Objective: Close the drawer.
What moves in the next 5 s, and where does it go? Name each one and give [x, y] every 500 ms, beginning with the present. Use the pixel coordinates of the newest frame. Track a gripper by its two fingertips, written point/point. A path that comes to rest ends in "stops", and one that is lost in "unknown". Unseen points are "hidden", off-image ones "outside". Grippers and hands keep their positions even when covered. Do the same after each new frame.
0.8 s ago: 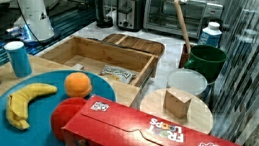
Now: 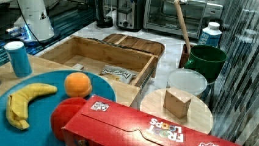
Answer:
wooden drawer with black handle: [100, 64] [100, 64] [100, 64] [100, 64] [100, 64] [100, 64] [99, 65] [96, 67] [88, 75] [77, 86] [70, 93]
black robot gripper: outside outside outside outside [138, 35]/[140, 35] [131, 43]/[133, 43] [125, 49]/[127, 49] [120, 51]/[123, 52] [114, 57]/[117, 58] [105, 68]/[108, 69] [99, 76]/[102, 77]

